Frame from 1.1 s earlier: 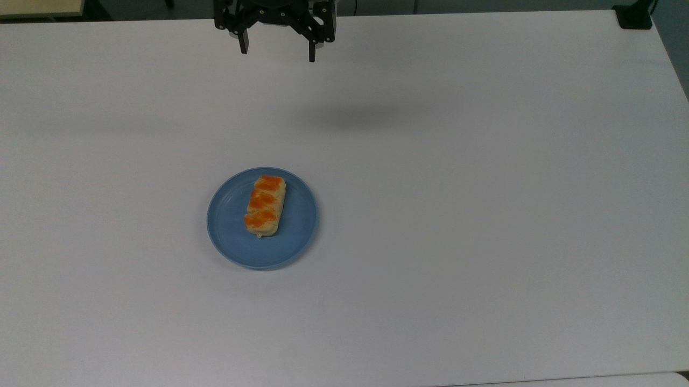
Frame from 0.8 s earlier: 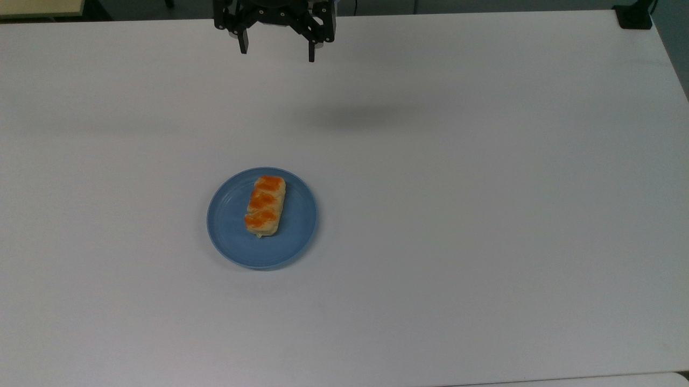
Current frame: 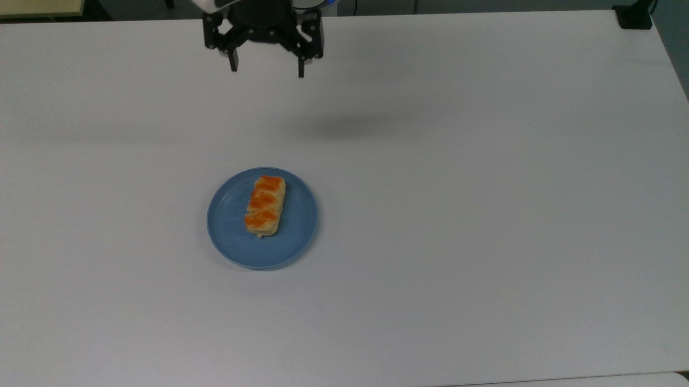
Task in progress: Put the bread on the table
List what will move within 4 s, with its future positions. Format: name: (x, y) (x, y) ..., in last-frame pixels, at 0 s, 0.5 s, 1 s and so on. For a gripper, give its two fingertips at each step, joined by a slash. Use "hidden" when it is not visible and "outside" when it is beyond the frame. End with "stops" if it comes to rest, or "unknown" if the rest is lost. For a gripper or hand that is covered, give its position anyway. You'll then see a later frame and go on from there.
golden bread roll: (265, 206) (265, 206) (265, 206) (265, 206) (263, 208) (270, 191) (342, 176) (386, 186) (386, 188)
gripper: (238, 67)/(298, 72) (228, 137)/(281, 144) (233, 194)/(280, 200) (237, 201)/(283, 210) (255, 211)/(272, 215) (259, 196)/(277, 198) (335, 178)/(353, 177) (372, 189)/(401, 187) (357, 180)/(406, 177)

